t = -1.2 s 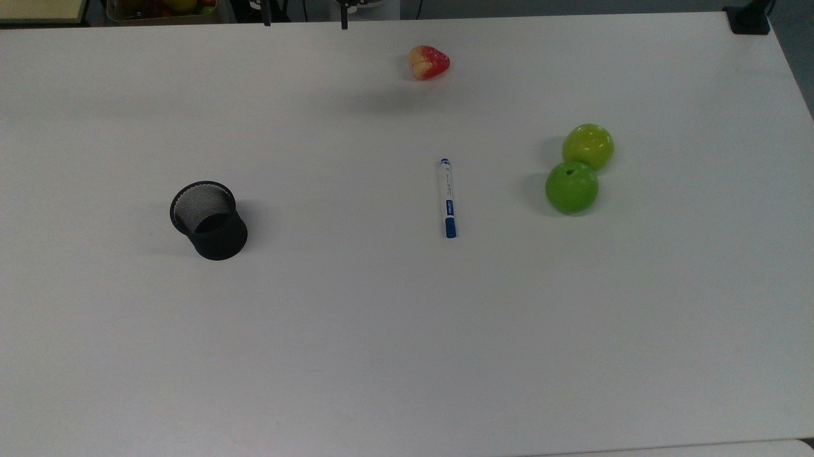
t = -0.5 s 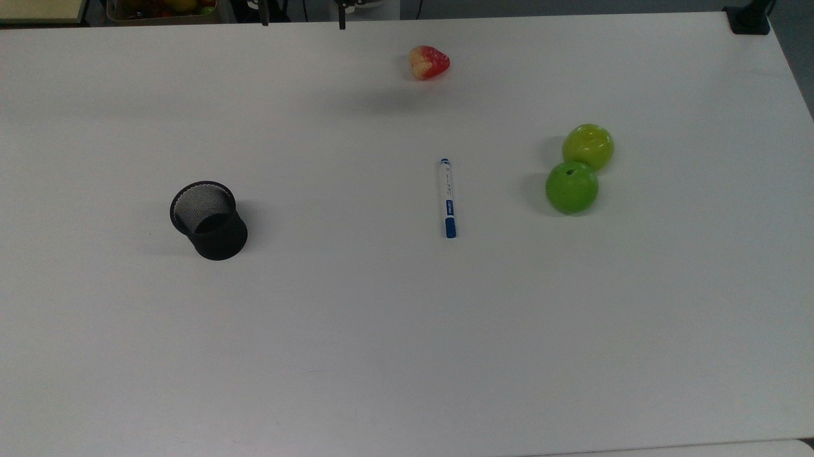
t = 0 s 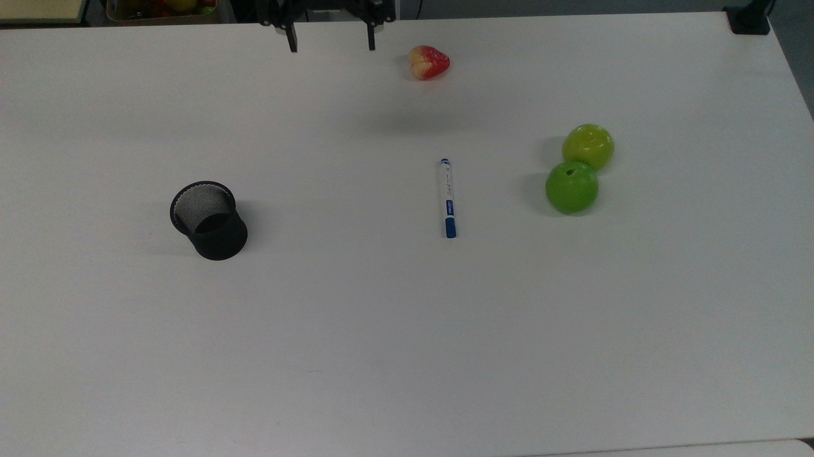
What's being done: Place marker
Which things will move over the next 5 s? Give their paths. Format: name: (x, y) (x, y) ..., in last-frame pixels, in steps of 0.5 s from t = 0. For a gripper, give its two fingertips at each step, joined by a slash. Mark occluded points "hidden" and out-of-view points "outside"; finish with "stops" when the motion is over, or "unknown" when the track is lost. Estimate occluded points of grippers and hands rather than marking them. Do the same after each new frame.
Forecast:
white marker with blue cap: (448, 198) (448, 198) (448, 198) (448, 198) (448, 198) (448, 198) (448, 198) (449, 198) (444, 183) (394, 151) (301, 139)
gripper: (298, 51)/(369, 49) (378, 116)/(445, 110) (410, 176)/(471, 176) (418, 206)/(474, 206) (427, 214)/(477, 213) (438, 226)/(469, 225) (444, 227)/(460, 227) (447, 228)/(456, 227) (444, 215)/(454, 215) (392, 166)/(403, 167) (272, 157)/(284, 159)

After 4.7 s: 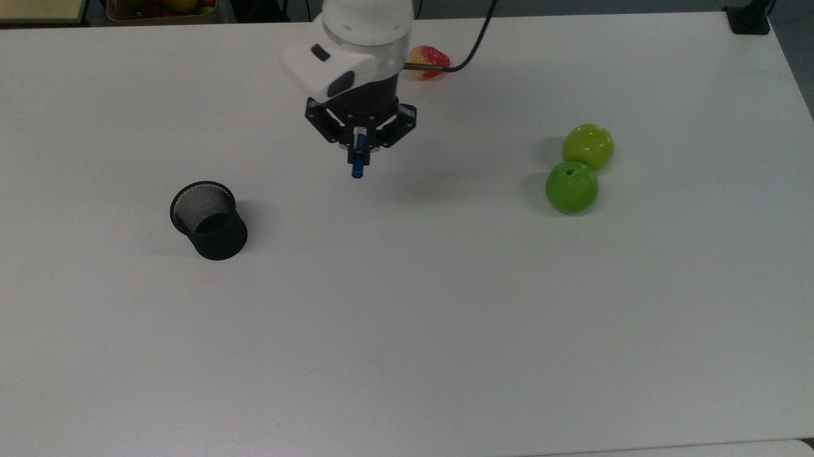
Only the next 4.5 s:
white marker with blue cap: (364, 137) (257, 140) (180, 156) (179, 196) (191, 219) (199, 223) (208, 225) stops
gripper: (353, 161)/(365, 162) (222, 155)/(234, 157) (156, 179)/(169, 182) (152, 221)/(165, 224) (170, 251)/(182, 254) (177, 253)/(189, 256) (165, 249)/(202, 256) (153, 240)/(216, 253) (170, 235)/(237, 246) (245, 187)/(314, 192)

